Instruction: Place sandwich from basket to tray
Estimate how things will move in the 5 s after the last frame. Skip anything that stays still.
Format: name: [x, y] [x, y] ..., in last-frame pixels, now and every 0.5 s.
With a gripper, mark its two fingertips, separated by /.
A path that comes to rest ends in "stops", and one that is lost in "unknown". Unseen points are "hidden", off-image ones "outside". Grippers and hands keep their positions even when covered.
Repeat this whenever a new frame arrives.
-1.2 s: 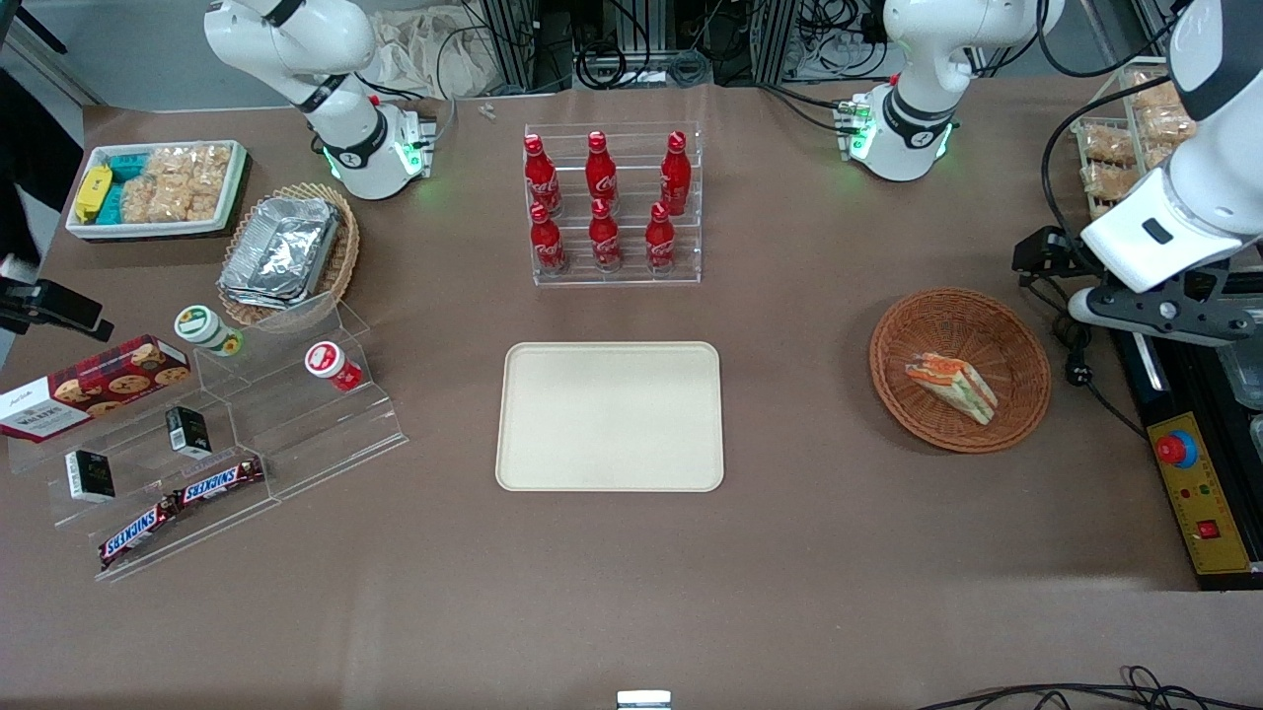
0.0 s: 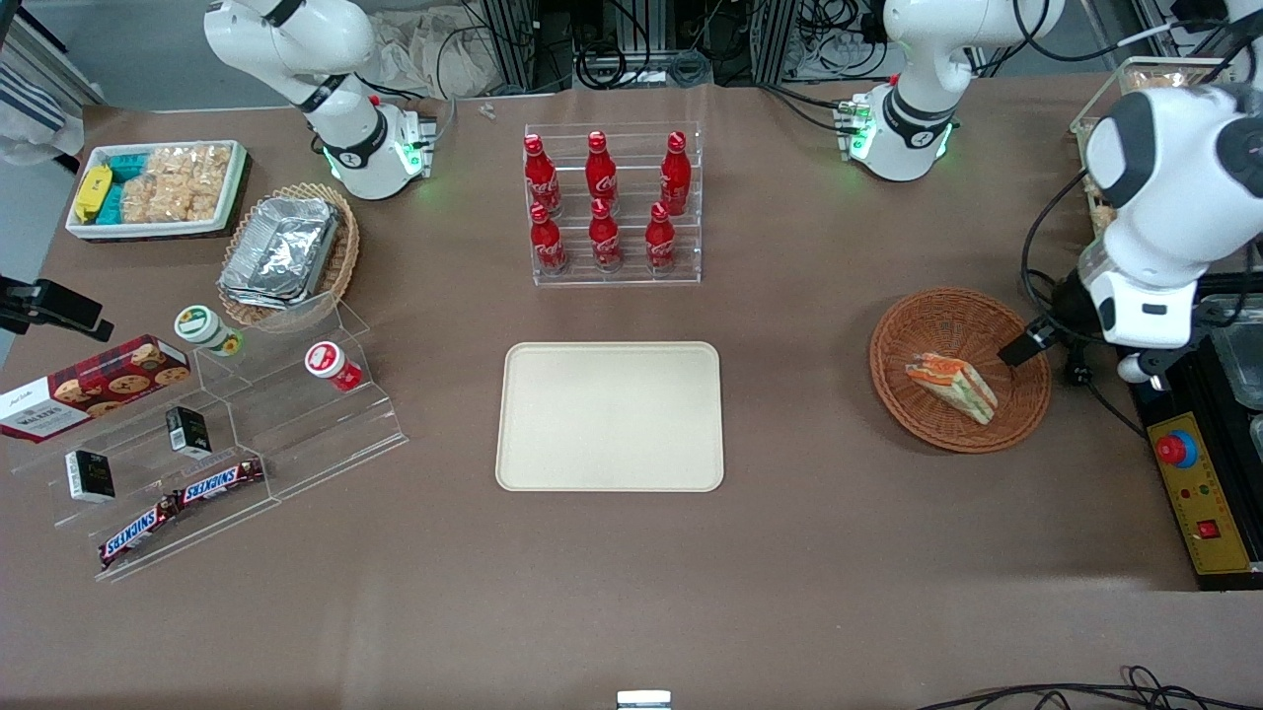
wrapped triangular sandwich: [951, 385] [951, 385] [951, 385] [955, 389] [959, 394] [964, 399] [941, 378] [826, 374] [703, 410] hidden hidden
gripper: [1014, 367]/[1058, 331] [993, 411]/[1006, 361] [976, 418]/[988, 369] [964, 408]/[976, 360] [959, 403]/[967, 365] [967, 403]/[970, 386] [968, 381]/[972, 370] [796, 349]/[808, 343] [682, 405]/[693, 403] [673, 415]/[684, 413] [657, 432]/[705, 425]

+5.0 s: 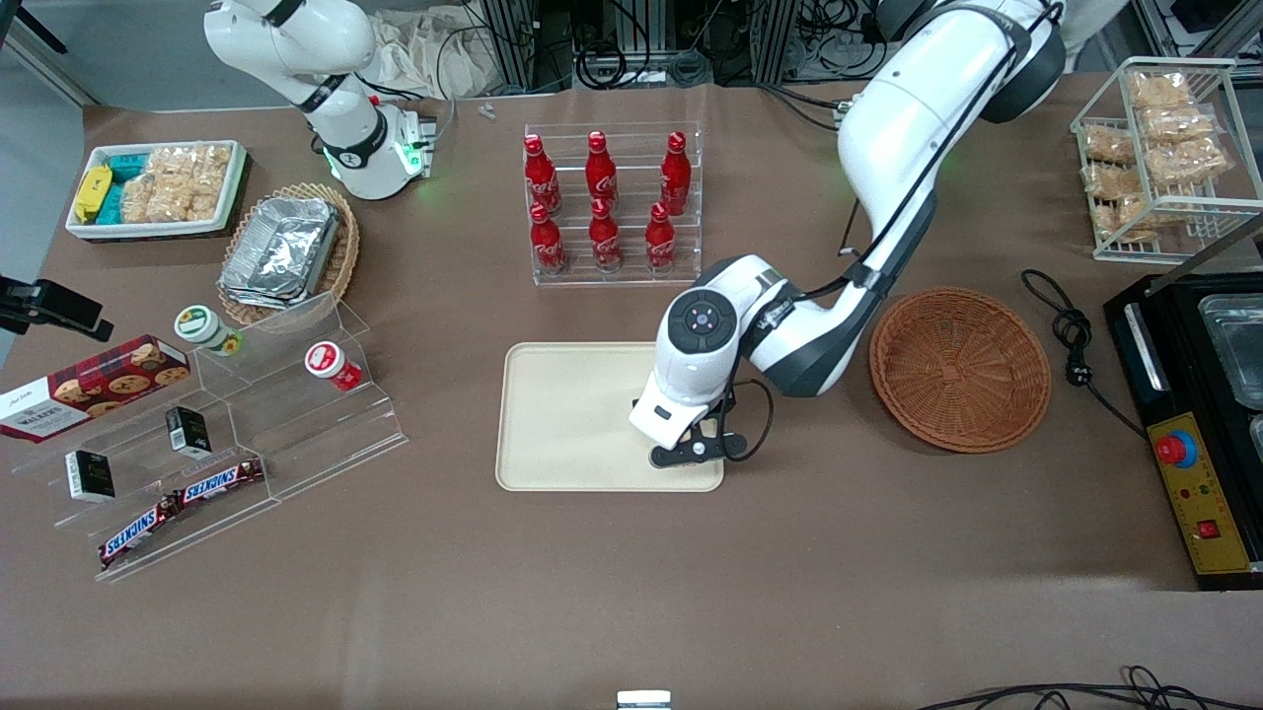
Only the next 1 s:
gripper: [658, 432]/[702, 424] [743, 413]/[810, 401] [949, 337]/[1030, 347]

